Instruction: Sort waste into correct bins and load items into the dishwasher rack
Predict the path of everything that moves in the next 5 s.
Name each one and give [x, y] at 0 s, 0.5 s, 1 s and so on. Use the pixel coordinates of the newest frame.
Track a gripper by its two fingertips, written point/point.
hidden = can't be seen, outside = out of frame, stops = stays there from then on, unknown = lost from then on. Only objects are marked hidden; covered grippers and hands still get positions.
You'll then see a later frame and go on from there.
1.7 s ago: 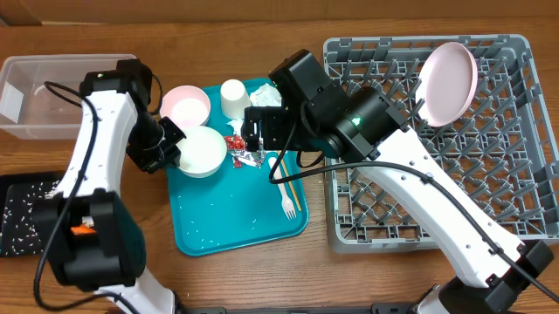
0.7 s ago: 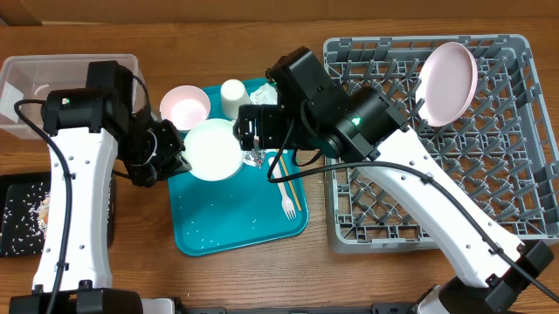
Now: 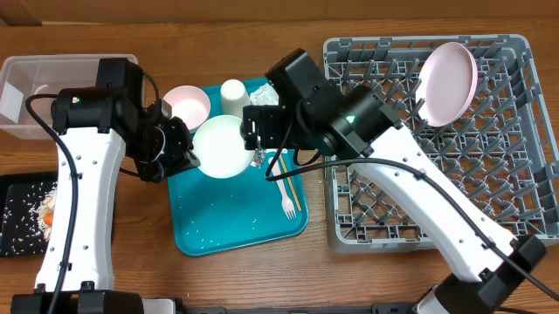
white bowl: [224, 147] [234, 149] [239, 146] [297, 123] [403, 112] [499, 112] [511, 137] [503, 154] [486, 179] [493, 180] [493, 183]
robot's left gripper: [198, 163]/[198, 163] [210, 163]/[210, 163] [195, 172]/[229, 151] [201, 141]/[236, 121] [174, 155]/[219, 136] [167, 159]/[213, 140] [167, 159]/[213, 140] [167, 160]/[213, 140] [174, 169]/[217, 150] stops
robot's right gripper: [244, 132]/[289, 131] [251, 147]/[268, 148] [264, 149]/[265, 149] [316, 133]/[316, 133] [440, 114]/[441, 114] outside [540, 172]/[540, 172] [536, 184]/[536, 185] [510, 199]/[511, 200] [515, 196]/[517, 198] [482, 142]/[507, 169]

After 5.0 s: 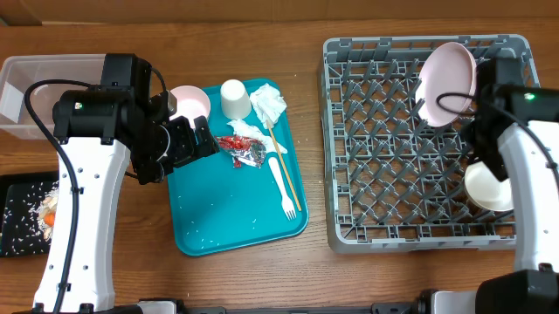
robot's right gripper: [482, 142]/[507, 169] [511, 144]/[525, 193] [518, 153]/[531, 200] [483, 156]/[497, 174] [478, 173]/[478, 173] [467, 187]/[467, 187] [471, 187]/[471, 187] [499, 182]/[499, 182] [459, 170]/[459, 170] [464, 172]/[464, 172] [468, 170]/[468, 170]

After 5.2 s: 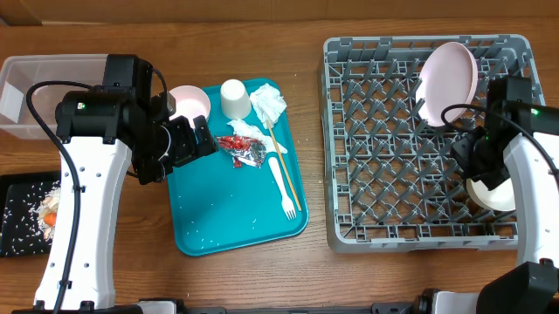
robot's right gripper: [470, 171]/[470, 171] [473, 174]/[473, 174] [465, 184]/[465, 184] [463, 183]/[463, 183] [454, 173]/[455, 173] [452, 185]/[452, 185] [476, 160]/[476, 160] [463, 176]/[463, 176] [461, 175]/[461, 175] [458, 178]/[458, 178] [456, 179]/[456, 179]

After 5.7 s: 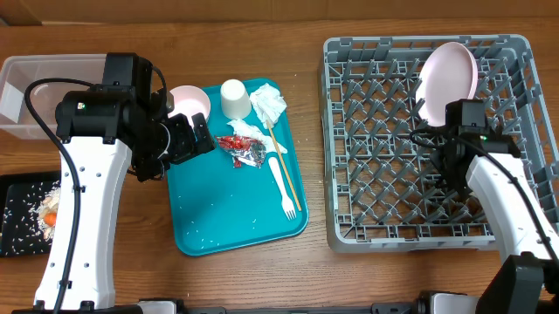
white bowl: hidden hidden [495, 184] [497, 182] [497, 180] [498, 174] [509, 169] [504, 160] [484, 156] hidden hidden
robot's right gripper: [456, 173]/[456, 173] [451, 180]/[451, 180] [459, 175]/[459, 175] [526, 165]/[532, 176] [536, 183]/[545, 216] [514, 191]/[517, 202] [517, 201]/[518, 201] [528, 184]/[528, 185] [503, 177]/[503, 177] [517, 188]/[517, 188] [512, 176]/[513, 176]

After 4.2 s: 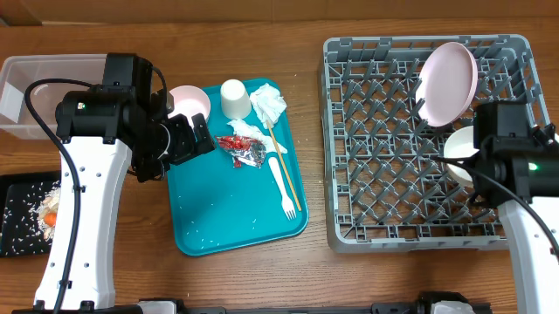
white bowl: [476, 157] hidden [501, 154] [501, 155] [489, 155] [495, 173] [498, 178] [494, 182] [494, 182] [489, 180] [464, 167]
robot's right gripper: [505, 179]/[505, 179] [517, 184]/[517, 185] [514, 172]/[515, 172] [523, 167]/[523, 168] [504, 168]/[504, 168] [505, 163]/[508, 164] [490, 156]/[512, 163] [449, 147]/[478, 157] [459, 160]/[481, 171] [454, 170]/[465, 175] [463, 166]/[463, 166]

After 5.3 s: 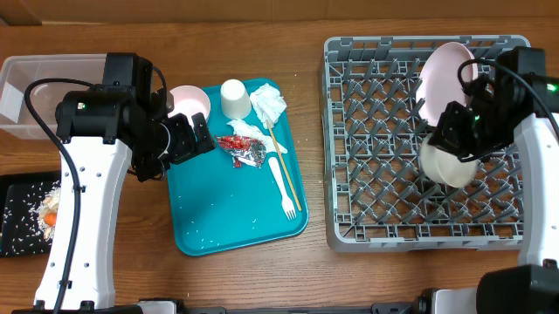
white bowl: [448, 160] [398, 148] [396, 149] [406, 153] [419, 165] [428, 179] [431, 183] stops
robot's left gripper: [171, 165]/[214, 145] [171, 169]/[214, 149] [171, 170]/[214, 149] [171, 170]/[214, 149] [170, 169]/[214, 149] [171, 169]/[214, 146] [161, 155]/[202, 130] [162, 147]/[196, 120] [154, 144]/[174, 109] [178, 143]/[194, 112] [185, 147]/[191, 133]
robot's right gripper: [427, 141]/[428, 142] [386, 135]/[386, 135] [389, 139]/[389, 139] [412, 142]/[413, 143] [447, 123]/[481, 151] [421, 106]/[458, 127] [362, 109]/[399, 114] [371, 108]/[412, 113] stops

